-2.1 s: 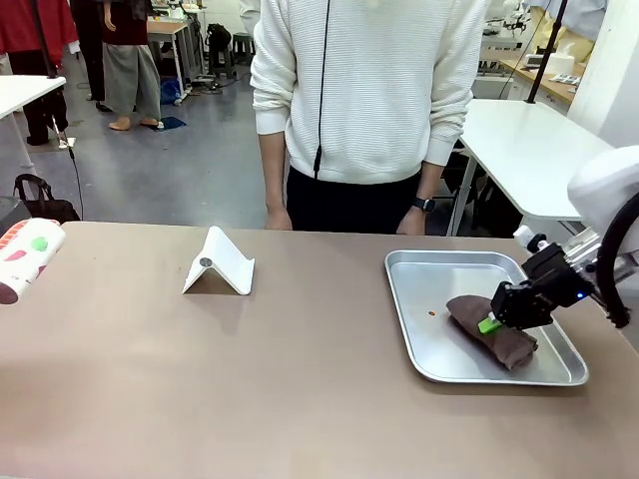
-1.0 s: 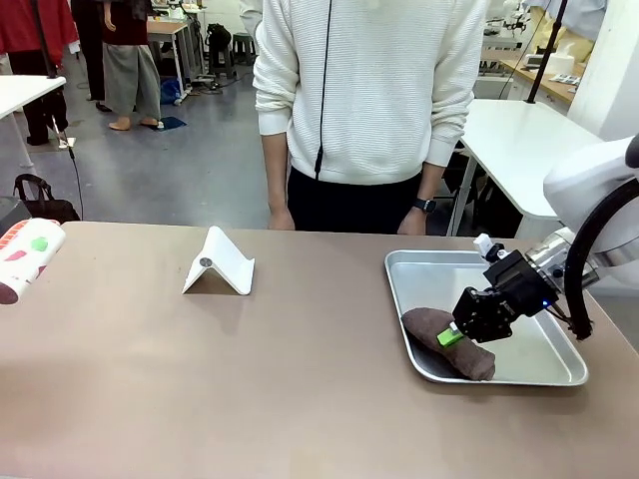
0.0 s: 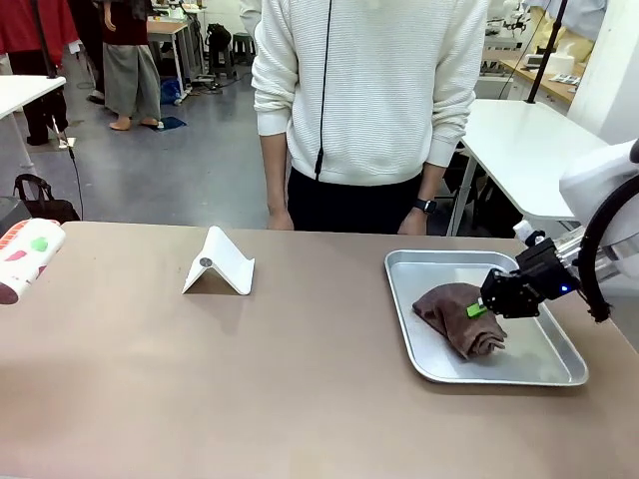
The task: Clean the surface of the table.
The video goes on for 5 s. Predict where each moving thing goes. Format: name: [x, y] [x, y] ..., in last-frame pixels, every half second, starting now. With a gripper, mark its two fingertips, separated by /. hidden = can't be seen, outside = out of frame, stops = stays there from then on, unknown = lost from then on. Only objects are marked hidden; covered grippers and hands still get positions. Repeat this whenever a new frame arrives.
brown cloth: [460, 319] [468, 304] [478, 292] [497, 277] [526, 246] [579, 221] [611, 216] [609, 216] [574, 228] [544, 247] [506, 274]
robot's right gripper: [471, 321]/[469, 319] [479, 297]/[476, 295] [494, 285]/[492, 283] [503, 276]/[502, 274] [529, 231]/[529, 228] [609, 192]/[610, 188] outside outside [586, 205]/[586, 202] [557, 228]/[556, 225] [513, 256]/[512, 254]

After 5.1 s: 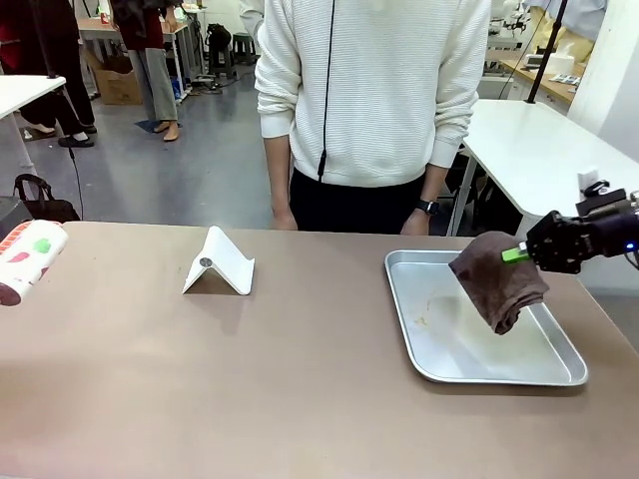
brown cloth: [498, 279] [480, 291] [471, 278] [461, 288] [451, 297] [441, 308] [439, 308] [447, 286] [468, 273] [492, 272] [552, 233]
robot's right gripper: [507, 261]/[505, 258] [486, 277]/[484, 275] [474, 264]/[472, 263] [456, 290]/[454, 289] [449, 300]/[447, 298] [435, 312]/[433, 311] [433, 314]/[431, 313] [447, 286]/[444, 285] [474, 276]/[472, 274] [500, 261]/[499, 259] [563, 207]/[564, 203]

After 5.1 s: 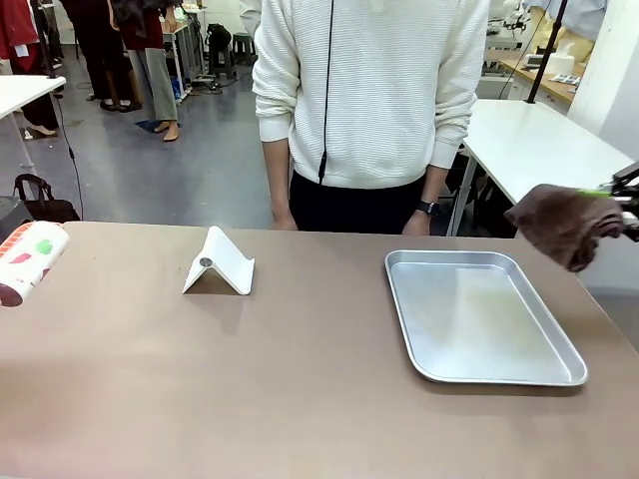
brown cloth: [564, 226] [613, 221] [613, 231] [613, 231] [613, 231] [610, 230] [568, 241] [452, 263] [401, 281] [370, 299] [364, 300]
lint roller with black handle: [15, 254] [15, 254] [15, 254] [15, 254] [15, 254] [16, 248] [29, 209] [99, 200] [131, 205] [149, 212] [161, 213]
robot's left gripper: outside outside outside outside outside outside outside [52, 177]/[50, 187] [102, 192]/[98, 200] [112, 197]/[108, 206] [119, 194]/[114, 202]
robot's right gripper: [580, 199]/[581, 195] outside outside outside outside outside [588, 200]/[590, 195] [463, 239]/[463, 234] [385, 241]/[383, 237] [364, 281]/[363, 278] [368, 277]/[367, 274]

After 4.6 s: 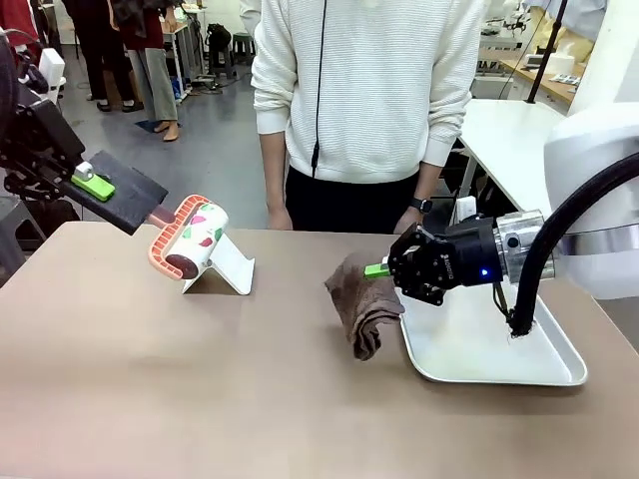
brown cloth: [363, 302] [356, 301] [326, 305] [316, 308] stops
lint roller with black handle: [153, 214] [176, 213] [226, 217] [232, 226] [236, 237] [234, 242] [232, 246] stops
robot's left gripper: [111, 196]/[107, 205] [136, 194]/[131, 202] [210, 196]/[203, 202] [216, 210]/[209, 215] [222, 220]/[215, 225] [223, 224]/[216, 229] [222, 230]/[215, 234] [222, 234]/[215, 238] [223, 233]/[216, 237] [222, 233]/[214, 237] [218, 234]/[210, 238]
robot's right gripper: [366, 280]/[365, 276] [365, 277]/[364, 273] [319, 289]/[318, 285] [320, 284]/[319, 282] [327, 305]/[324, 303] stops

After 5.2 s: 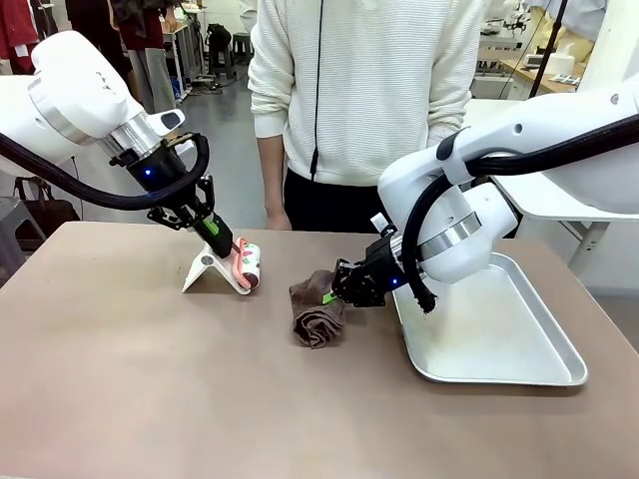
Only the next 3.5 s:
robot's left gripper: [217, 234]/[210, 238] [225, 225]/[194, 242] [209, 226]/[179, 241] [198, 197]/[162, 223] [123, 136]/[110, 189] [64, 174]/[60, 234] stops
robot's right gripper: [328, 305]/[326, 303] [336, 310]/[319, 297] [342, 316]/[316, 294] [351, 308]/[323, 282] [392, 266]/[373, 227] [484, 242]/[488, 182] [510, 253]/[519, 189] [509, 251]/[518, 187]

